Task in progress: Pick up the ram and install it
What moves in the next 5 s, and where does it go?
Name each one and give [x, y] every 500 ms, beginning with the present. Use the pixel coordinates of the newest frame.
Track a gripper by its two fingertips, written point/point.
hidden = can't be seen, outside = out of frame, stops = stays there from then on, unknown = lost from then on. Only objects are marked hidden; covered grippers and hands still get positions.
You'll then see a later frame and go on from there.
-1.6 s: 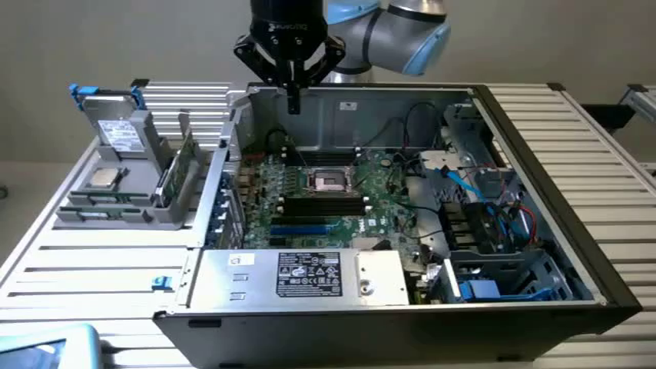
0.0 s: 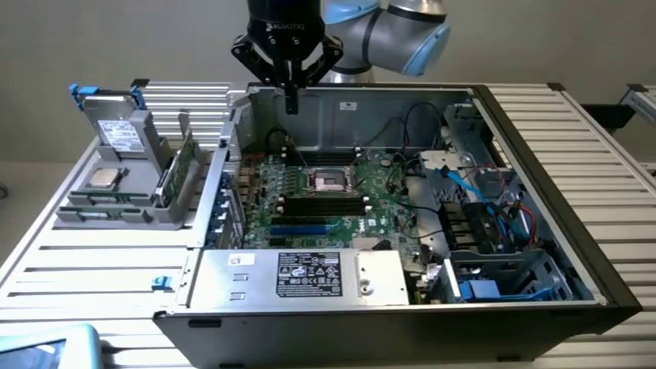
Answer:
gripper: [294, 109]/[293, 109] [282, 109]/[282, 109] [265, 108]/[265, 108] [248, 108]/[248, 108] [231, 108]/[231, 108] [214, 108]/[214, 108] [197, 107]/[197, 107] [183, 107]/[182, 107] [167, 107]/[166, 107] [149, 107]/[149, 107] [132, 107]/[131, 107]

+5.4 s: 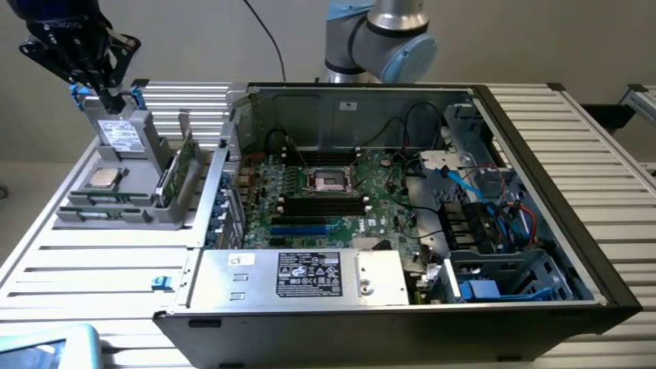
gripper: [118, 108]/[118, 108] [104, 111]/[103, 111] [87, 113]/[86, 113] [74, 113]/[74, 113] [65, 113]/[64, 113] [56, 111]/[56, 111] [48, 108]/[48, 108] stops

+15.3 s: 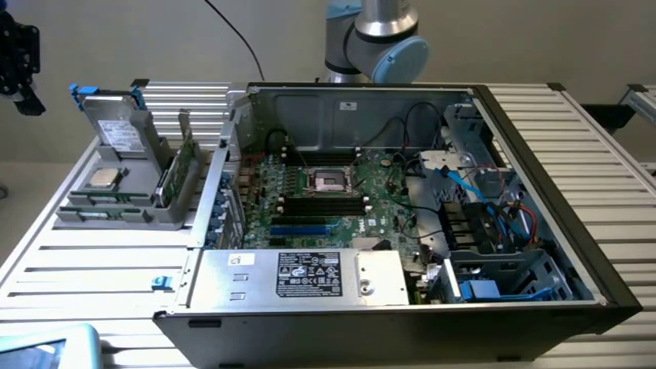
gripper: [33, 112]/[33, 112] [36, 110]/[30, 114] [41, 105]/[24, 119] [44, 100]/[19, 121] [45, 105]/[19, 126] [57, 111]/[32, 133] [66, 117]/[43, 139] [69, 122]/[47, 145] [73, 127]/[51, 150] [76, 132]/[55, 155] [80, 135]/[59, 157]

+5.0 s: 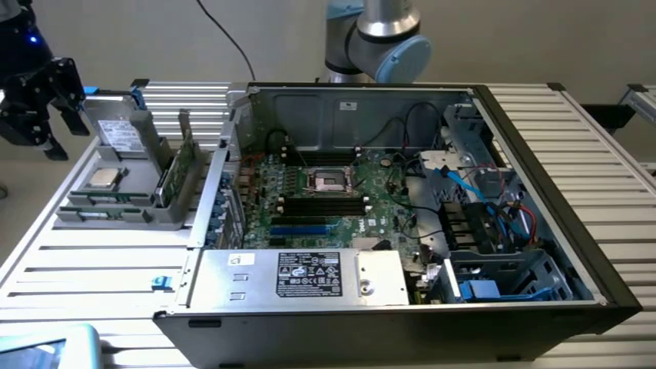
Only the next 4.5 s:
gripper: [80, 135]/[59, 157] [82, 140]/[62, 162] [85, 145]/[66, 167] [89, 150]/[70, 173] [91, 156]/[72, 179] [94, 163]/[75, 186] [100, 168]/[82, 191] [103, 172]/[85, 196] [106, 176]/[89, 200] [108, 180]/[91, 204]

